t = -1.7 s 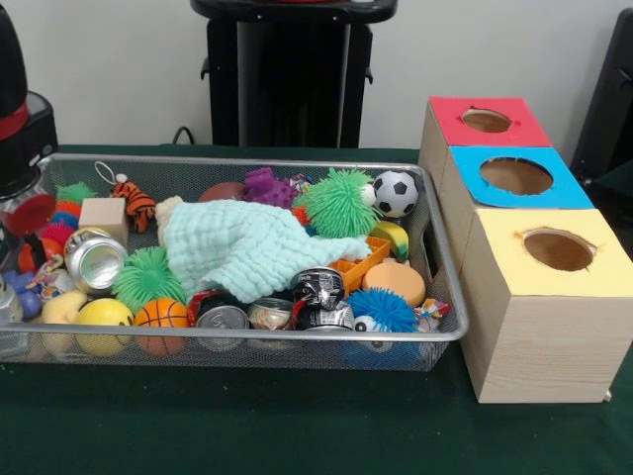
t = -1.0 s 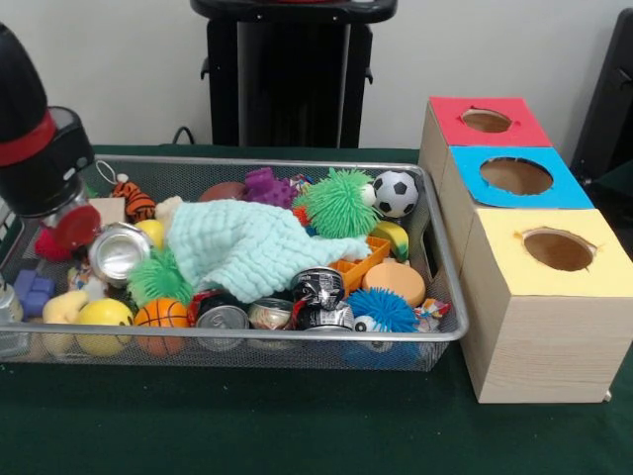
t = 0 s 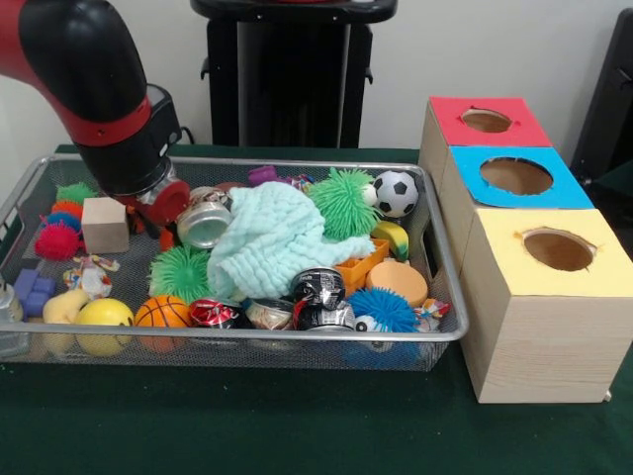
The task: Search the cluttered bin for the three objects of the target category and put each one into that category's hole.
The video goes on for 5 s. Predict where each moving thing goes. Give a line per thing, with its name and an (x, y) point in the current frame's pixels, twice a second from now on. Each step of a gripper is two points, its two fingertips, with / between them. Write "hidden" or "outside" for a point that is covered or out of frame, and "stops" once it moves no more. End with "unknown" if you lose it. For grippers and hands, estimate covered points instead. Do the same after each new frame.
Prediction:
cream cloth: (240, 222) (240, 222) (240, 222) (234, 222) (225, 224) stops
crushed silver can: (206, 218) (208, 221) (205, 224) (194, 223) (141, 243) (131, 262) stops
gripper: (175, 251)/(152, 238) (178, 254)/(155, 241) (174, 259)/(151, 246) (150, 247)/(124, 232) (117, 229)/(90, 212) (94, 191)/(67, 174) (89, 169)/(62, 152) (124, 165)/(98, 148) (144, 174)/(119, 159) (163, 198)/(137, 183) (182, 219)/(157, 204)

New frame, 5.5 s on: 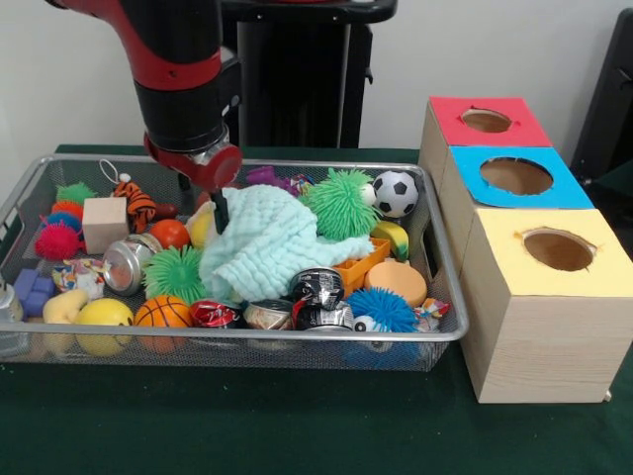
mint green cloth: (267, 243) (278, 243) (282, 243) (286, 243) (278, 247) (274, 248) (271, 245) (254, 233) (188, 208) (126, 196) (74, 189)
cream cloth: (225, 224) (228, 223) (229, 223) (231, 224) (222, 231) (217, 233) (212, 227) (189, 207) (113, 183) (44, 181) hidden
red-orange ball: (169, 237) (168, 237) (166, 237) (166, 237) (162, 237) (161, 237) (159, 237) (148, 235) hidden hidden hidden
yellow ball: (211, 231) (209, 232) (208, 234) (208, 234) (203, 234) (201, 235) (199, 233) (188, 231) hidden hidden (170, 202)
gripper: (215, 227)/(190, 212) (242, 225)/(216, 211) (257, 226)/(231, 212) (265, 236)/(240, 222) (232, 248)/(224, 242) (225, 250)/(225, 250) (225, 234)/(225, 234) (175, 179)/(175, 179) (94, 149)/(94, 149) (20, 137)/(20, 137) outside

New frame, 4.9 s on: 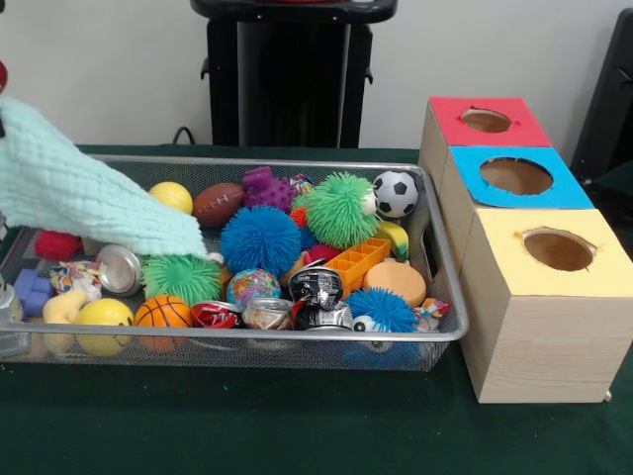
mint green cloth: (74, 188) (71, 191) (103, 213) (126, 220) (136, 225) (139, 227) (133, 226) (122, 225) stops
cream cloth: hidden hidden (28, 191) (39, 207) (48, 230) (49, 235) (52, 230) (54, 225) stops
gripper: outside outside (35, 167)/(35, 167) (73, 197)/(73, 197) (80, 228)/(80, 228) (87, 249)/(67, 236) (80, 234)/(53, 219) (69, 198)/(41, 182) (101, 186)/(74, 172) (151, 220)/(124, 207) (201, 222)/(174, 210)

